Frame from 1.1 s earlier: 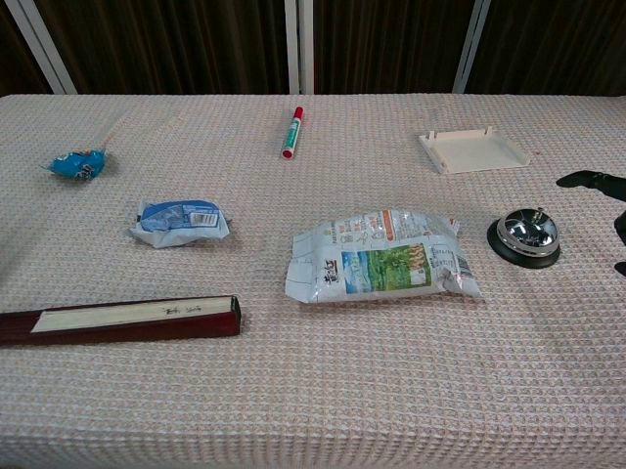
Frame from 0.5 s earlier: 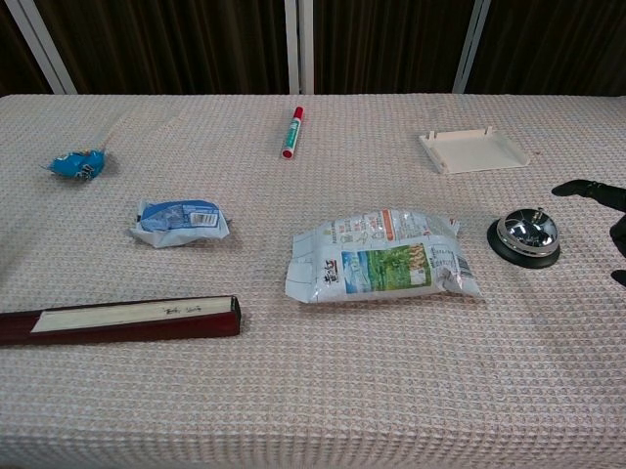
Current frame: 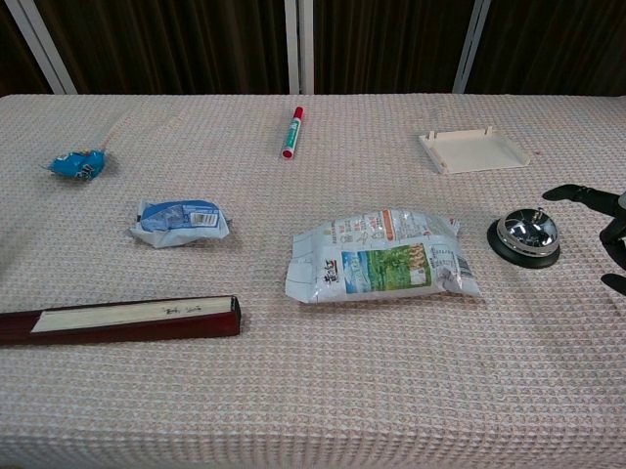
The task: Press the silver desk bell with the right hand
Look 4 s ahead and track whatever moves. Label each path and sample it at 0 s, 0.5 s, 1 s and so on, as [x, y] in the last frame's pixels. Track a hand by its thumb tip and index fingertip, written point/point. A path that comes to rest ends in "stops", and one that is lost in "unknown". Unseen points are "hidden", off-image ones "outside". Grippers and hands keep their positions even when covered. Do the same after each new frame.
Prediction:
black five-fingered robot hand: [603, 278]/[544, 196] [599, 280]/[541, 196] [597, 281]/[539, 197] [596, 287]/[539, 206] [595, 285]/[539, 204] [590, 273]/[536, 190] [592, 284]/[537, 203] [600, 287]/[543, 206] outside

